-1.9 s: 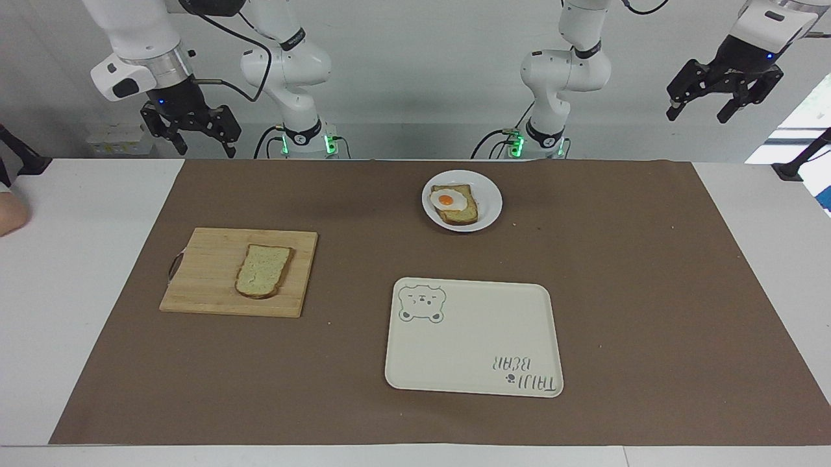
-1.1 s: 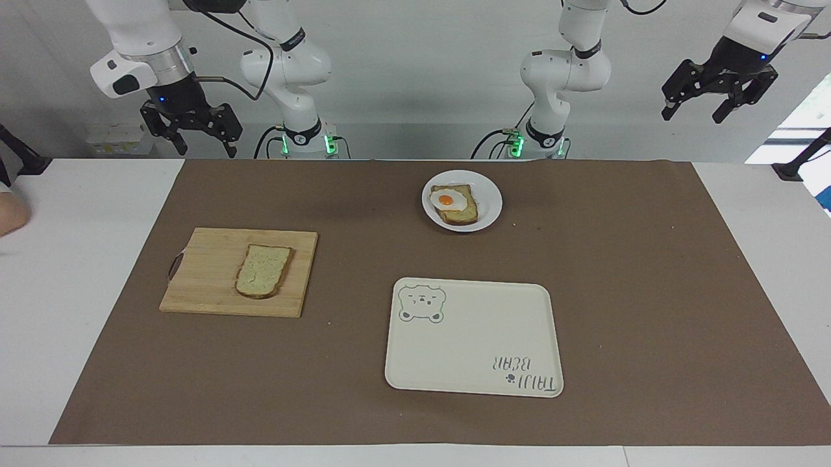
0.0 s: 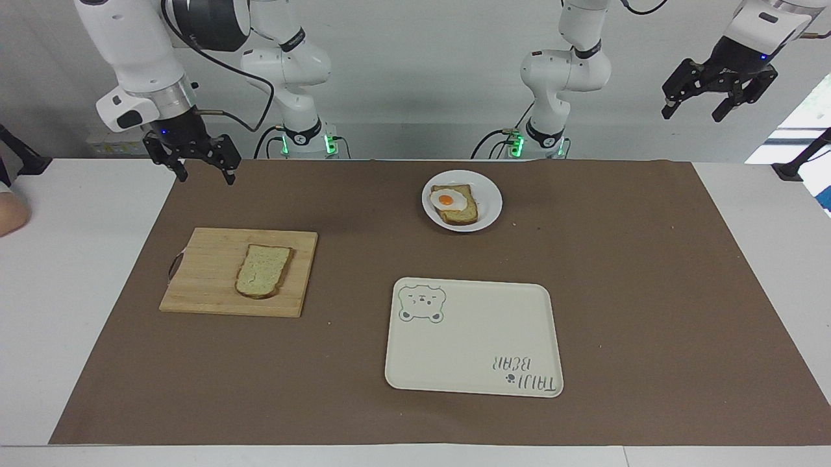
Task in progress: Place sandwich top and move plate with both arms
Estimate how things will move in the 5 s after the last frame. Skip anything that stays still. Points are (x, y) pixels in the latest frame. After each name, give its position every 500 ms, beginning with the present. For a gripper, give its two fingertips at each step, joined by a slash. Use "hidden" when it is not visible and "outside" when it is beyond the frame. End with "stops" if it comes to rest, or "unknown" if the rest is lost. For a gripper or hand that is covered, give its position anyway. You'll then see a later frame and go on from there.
plain bread slice: (264, 271) (264, 271) (264, 271) (264, 271) (264, 271) (264, 271) (264, 271) (264, 272) (268, 273) (269, 267) (300, 250)
robot's right gripper: (185, 176)/(230, 179) (191, 219)/(234, 221) (193, 239)/(233, 243) (198, 256)/(235, 259) (204, 271)/(241, 272) (218, 267)/(249, 269) (226, 266)/(255, 268) (242, 269)/(253, 270) (251, 271)/(254, 271) (247, 263)/(250, 263) (268, 240)/(271, 240)

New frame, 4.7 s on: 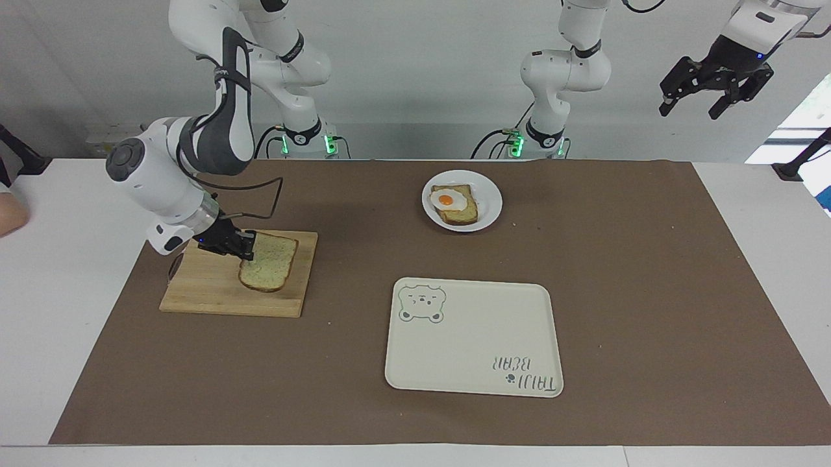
plain bread slice: (267, 262) (321, 241) (381, 219) (439, 207) (465, 203) stops
robot's right gripper: (249, 253)/(252, 253) (295, 236)/(298, 235) (358, 219)/(361, 218) (418, 205)/(421, 204) (455, 198)/(458, 197) (452, 197)/(456, 196) (430, 211)/(458, 207) (361, 223)/(400, 222) (312, 211)/(352, 215) (263, 193)/(305, 198) (202, 159)/(247, 162)

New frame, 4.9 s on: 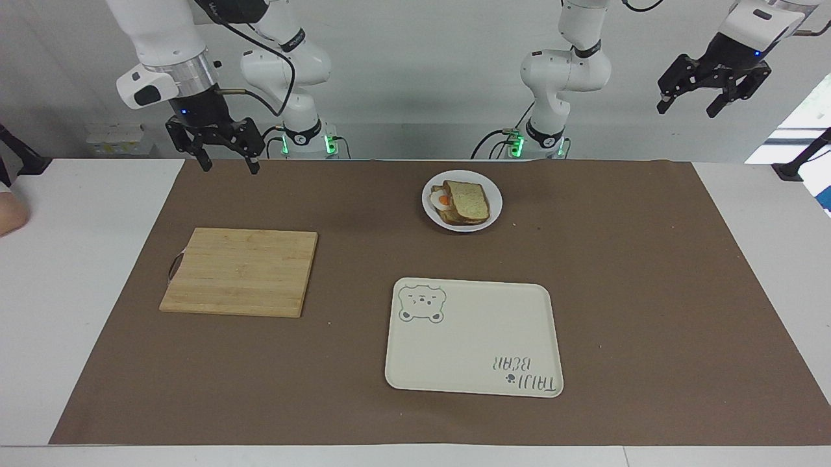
robot's left gripper: (663, 110)/(709, 113) (635, 109)/(676, 117) (580, 137)/(610, 151) (538, 162)/(563, 178) (524, 178)/(544, 194) (501, 190)/(518, 203) (496, 195)/(510, 207) (489, 198)/(501, 207) (485, 200)/(494, 207) stops
robot's right gripper: (208, 166)/(253, 169) (191, 149)/(239, 152) stops

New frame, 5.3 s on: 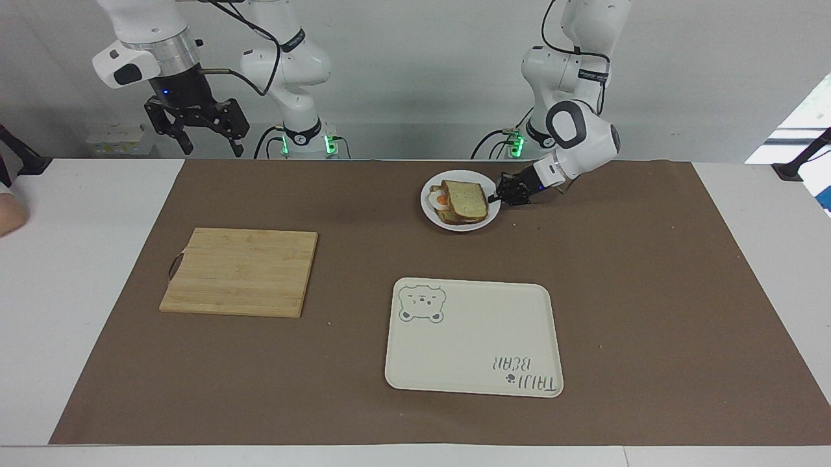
plain bread slice: (466, 200) (465, 200) (463, 201) (481, 235) (493, 259) (522, 304) (499, 335) (497, 336) (471, 336) stops
white round plate: (461, 200) (460, 200) (459, 201) (477, 234) (487, 256) (515, 302) (493, 334) (491, 335) (465, 335) stops
toast with fried egg: (453, 204) (452, 204) (451, 205) (467, 239) (477, 262) (504, 309) (481, 340) (479, 341) (454, 341) stops
robot's left gripper: (488, 203)/(490, 204) (488, 203)/(489, 204) (496, 210)/(497, 211) (513, 234)/(513, 235) (545, 280)/(545, 281) (547, 316)/(548, 317) (531, 329)/(532, 330) (515, 335)/(516, 336) (502, 330)/(503, 331) (513, 323)/(522, 328) (549, 303)/(582, 316)

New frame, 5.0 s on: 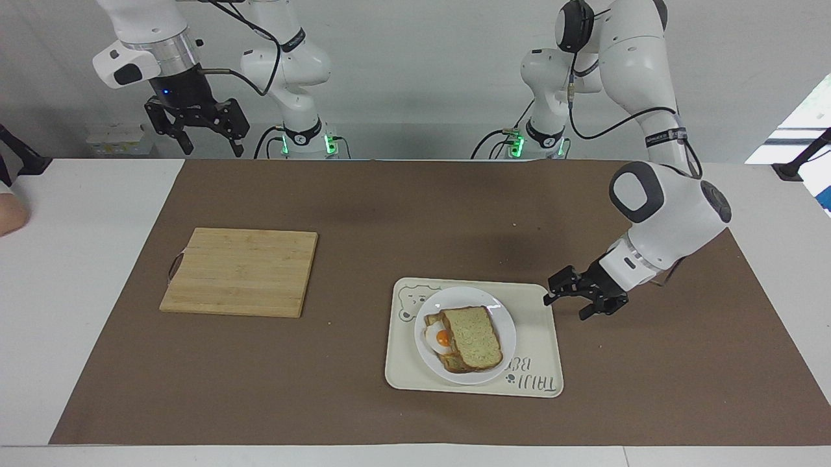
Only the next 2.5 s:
robot's left gripper: (547, 303)/(579, 316) (621, 260)/(669, 271) (663, 168)/(713, 177) (660, 141)/(710, 151) (670, 132)/(719, 140) (664, 123)/(711, 130)

